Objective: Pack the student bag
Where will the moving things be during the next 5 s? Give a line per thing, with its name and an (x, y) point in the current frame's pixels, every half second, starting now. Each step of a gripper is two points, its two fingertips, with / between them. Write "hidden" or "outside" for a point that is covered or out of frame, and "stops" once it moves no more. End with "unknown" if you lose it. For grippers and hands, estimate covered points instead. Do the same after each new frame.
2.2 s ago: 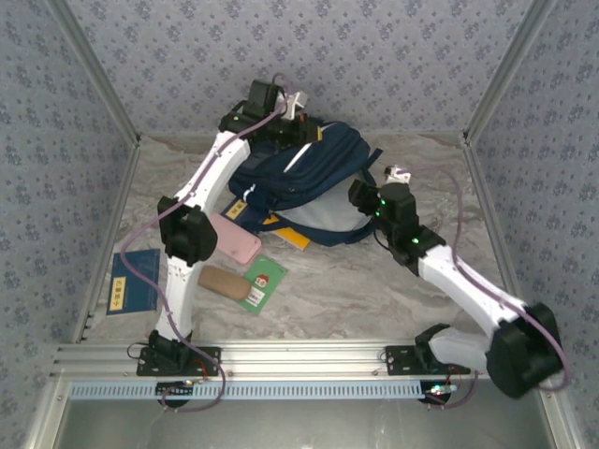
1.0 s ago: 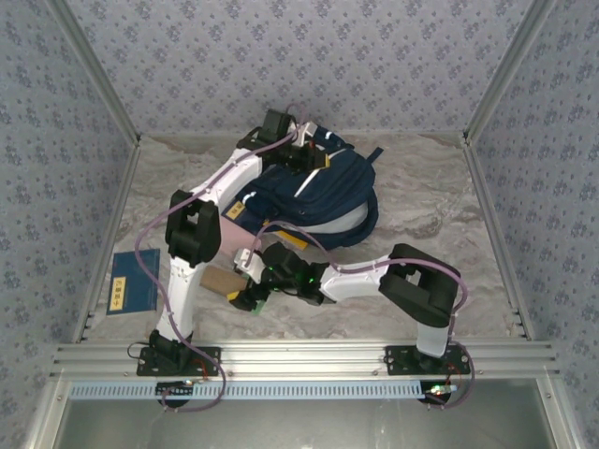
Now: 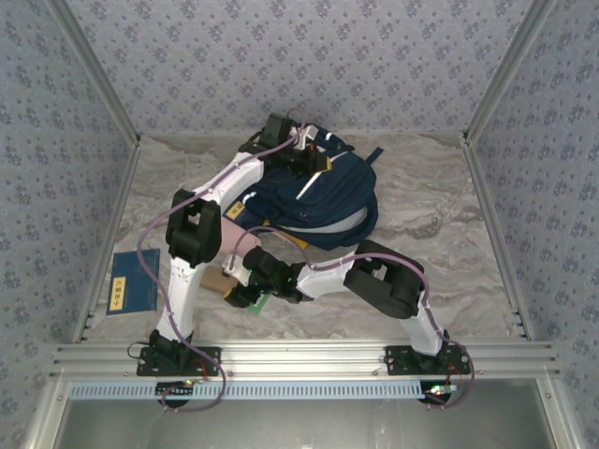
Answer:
navy backpack: (308, 191) (307, 186) (305, 183) stops
tan glasses case: (223, 283) (233, 267) (316, 259) (342, 225) (313, 208) (285, 195) (297, 198) hidden hidden hidden hidden
robot's left gripper: (329, 167)/(329, 167) (329, 149)/(329, 149) (319, 139)/(319, 139) (319, 138)/(319, 138) (320, 137)/(320, 137) (321, 135)/(321, 135) (318, 130)/(318, 130) stops
robot's right gripper: (227, 294)/(235, 277) (244, 284)/(253, 265) (319, 281)/(334, 265) (352, 239)/(372, 232) (310, 218)/(326, 207) (279, 200)/(294, 190) (296, 214)/(312, 206) (301, 193)/(314, 194) (281, 168)/(293, 177) (267, 169)/(276, 180) (269, 168)/(284, 187)

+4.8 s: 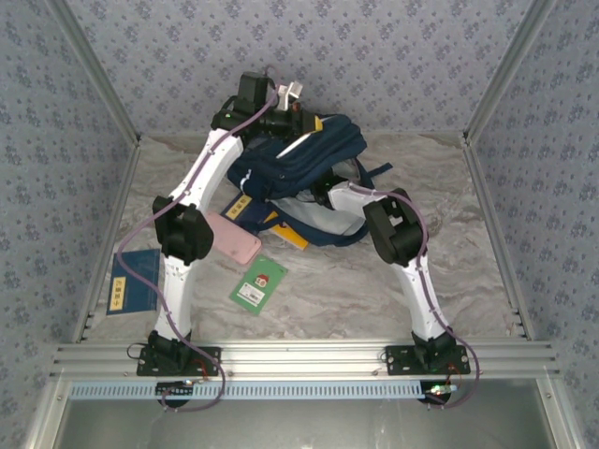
navy backpack: (304, 179) (306, 180) (308, 184) (310, 188) stops
robot's left gripper: (321, 127)/(321, 127) (313, 126)/(313, 126) (312, 126)/(312, 126) (323, 138)/(323, 138) (339, 162)/(339, 162) (308, 176)/(320, 172) (235, 242)/(247, 233) (222, 257)/(233, 247) (233, 298)/(241, 288) (232, 303)/(239, 293) (232, 307)/(240, 297)
robot's right gripper: (261, 163)/(275, 181) (285, 172)/(298, 191) (317, 180)/(340, 195) (346, 205)/(371, 210) (337, 251)/(363, 243) (298, 250)/(322, 233) (273, 271)/(291, 262) (266, 267)/(286, 260) (260, 272)/(277, 264) stops

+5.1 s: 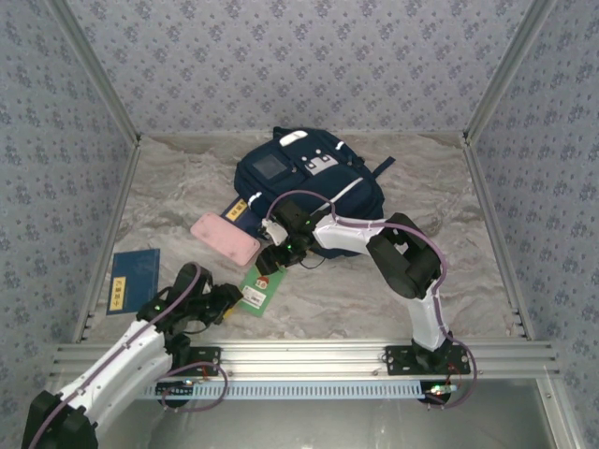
green notebook: (259, 286) (259, 294) (259, 299) (259, 299) (290, 264) (358, 226) (406, 216) (412, 224) (407, 225) (412, 226) (394, 222)
robot's left gripper: (233, 308)/(241, 298) (235, 308)/(243, 299) (235, 307)/(243, 299) (236, 306)/(244, 298) (235, 273)/(246, 265) (273, 210)/(294, 206) (323, 186)/(340, 186) (342, 199)/(353, 198) (345, 203)/(354, 203) (345, 195)/(345, 195) (322, 141)/(322, 141)
robot's right gripper: (261, 272)/(276, 266) (264, 273)/(275, 271) (262, 284)/(272, 285) (261, 291)/(266, 292) (288, 261)/(292, 263) (369, 204)/(372, 206) (413, 211)/(417, 215) (414, 220)/(417, 224) stops

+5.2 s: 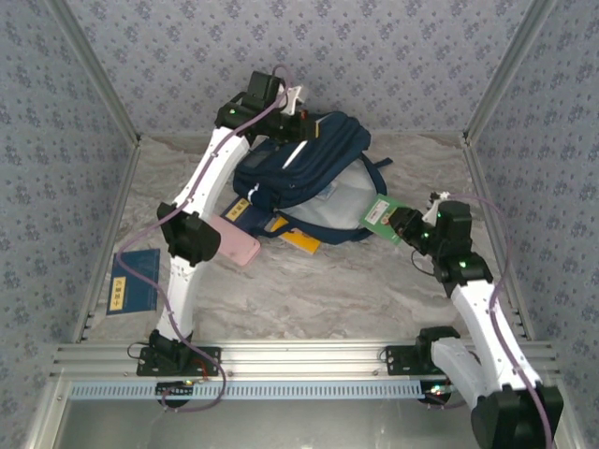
green notebook: (387, 220) (342, 184) hidden hidden hidden hidden hidden hidden hidden hidden hidden
robot's left gripper: (317, 133)/(317, 133) (322, 134)/(322, 134) (317, 127)/(317, 127) (315, 126)/(315, 126) (310, 123)/(310, 123) (321, 138)/(321, 138) (332, 167)/(343, 165) (232, 201)/(250, 197) (179, 239)/(200, 235) (177, 242)/(199, 239) (179, 243)/(201, 240)
robot's right gripper: (390, 214)/(394, 217) (346, 177)/(348, 181) (323, 149)/(325, 153) (290, 158)/(295, 163) (310, 157)/(327, 173) (358, 188)/(379, 199) (371, 206)/(398, 212) (269, 234)/(296, 221) (221, 246)/(247, 229) (226, 263)/(249, 243) (227, 272)/(249, 250)

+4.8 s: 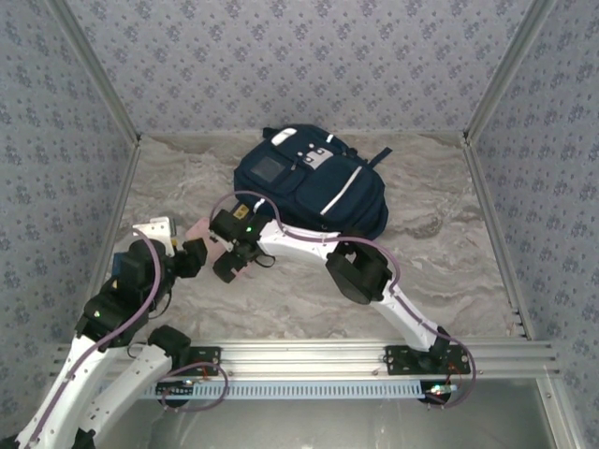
pink pencil case: (219, 246) (218, 246) (238, 251) (262, 234) (266, 230) (265, 229) (260, 224) (259, 216) (258, 212) (280, 211) (387, 199)
robot's left gripper: (177, 242)/(199, 239) (179, 243)/(201, 240) (186, 244)/(211, 240) (223, 239)/(249, 229) (243, 227)/(260, 219) (252, 217)/(259, 214) (242, 214)/(246, 209) (241, 203)/(243, 197) (241, 205)/(243, 198) (229, 215)/(241, 200) (270, 171)/(291, 163)
robot's right gripper: (226, 272)/(248, 250) (229, 271)/(248, 251) (250, 279)/(271, 258) (272, 270)/(296, 252) (269, 269)/(292, 251) (268, 268)/(292, 251) (291, 234)/(312, 238) (284, 214)/(287, 229) (283, 215)/(282, 221) (304, 215)/(304, 220) (399, 204)/(402, 211)

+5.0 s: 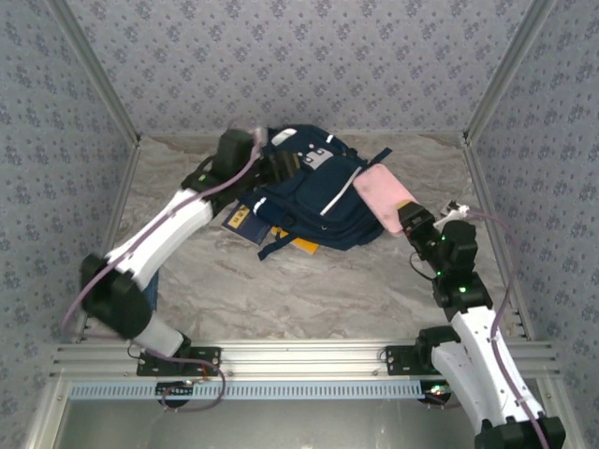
pink pencil case: (387, 199) (405, 220) (406, 232) (403, 231) (409, 230) (395, 221) (379, 210) (358, 195) (338, 180) (328, 172) (325, 170)
robot's left gripper: (272, 170)/(293, 163) (337, 169)/(354, 169) (348, 184)/(358, 183) (352, 189)/(358, 188) (351, 181)/(351, 181) (331, 143)/(331, 143) (322, 141)/(322, 141) (324, 140)/(324, 140) (321, 136)/(321, 136) (320, 130)/(320, 130) (322, 130)/(322, 130)
robot's right gripper: (400, 204)/(403, 211) (424, 225)/(429, 233) (415, 230)/(420, 237) (413, 230)/(418, 237) (418, 231)/(423, 238) (422, 223)/(428, 229) (372, 218)/(377, 223) (343, 188)/(347, 194) (335, 160)/(340, 166) (335, 165)/(341, 170) (322, 156)/(329, 162)

